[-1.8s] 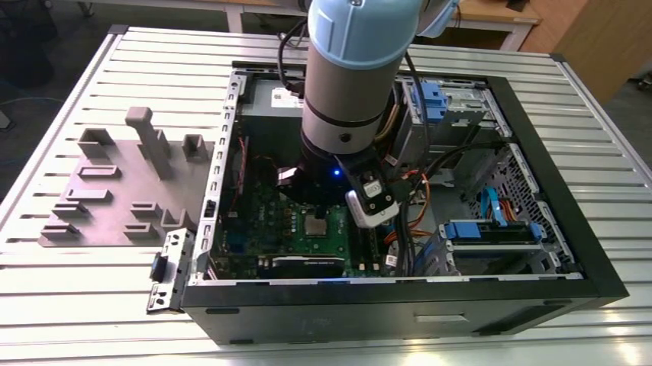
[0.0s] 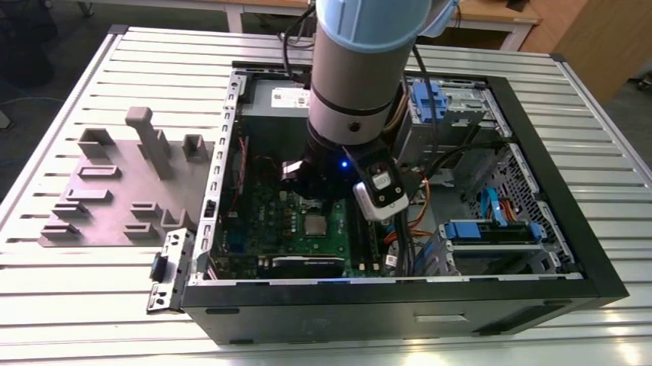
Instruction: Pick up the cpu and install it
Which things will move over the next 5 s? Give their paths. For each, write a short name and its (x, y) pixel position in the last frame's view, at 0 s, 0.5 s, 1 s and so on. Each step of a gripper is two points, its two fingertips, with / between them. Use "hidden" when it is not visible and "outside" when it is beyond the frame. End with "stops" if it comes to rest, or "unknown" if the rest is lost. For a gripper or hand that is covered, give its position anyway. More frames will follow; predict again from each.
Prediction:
gripper: (331, 212)/(330, 212) (331, 207)/(331, 207) (332, 204)/(331, 204) (332, 204)/(331, 204) (332, 204)/(332, 204) (333, 204)/(332, 204) (335, 204)/(335, 204) (338, 204)/(338, 204) (338, 204)/(338, 204) (339, 201)/(339, 201) (340, 199)/(340, 199)

